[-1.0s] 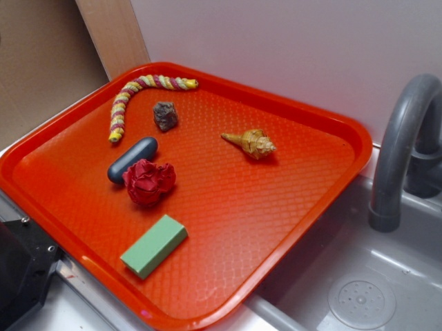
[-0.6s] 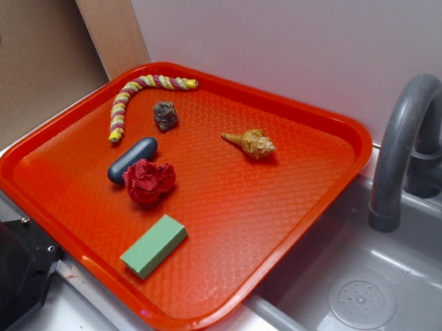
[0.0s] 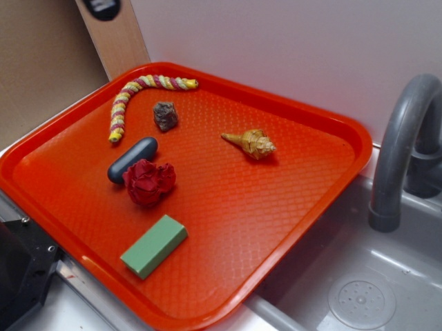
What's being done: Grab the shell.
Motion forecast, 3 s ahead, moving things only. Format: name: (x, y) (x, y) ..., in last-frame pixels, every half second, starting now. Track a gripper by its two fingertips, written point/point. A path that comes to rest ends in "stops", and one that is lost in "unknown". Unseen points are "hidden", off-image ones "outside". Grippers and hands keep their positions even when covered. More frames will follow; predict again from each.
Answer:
tan spiral seashell: (253, 143) (253, 143) (253, 143) (253, 143) (253, 145) (231, 111) (151, 33)
robot's right gripper: outside/(110, 9) outside/(166, 32) (237, 72)/(216, 107) (258, 116)/(239, 152) (264, 139)/(248, 168) (241, 110)/(235, 139) (150, 14)/(167, 37)

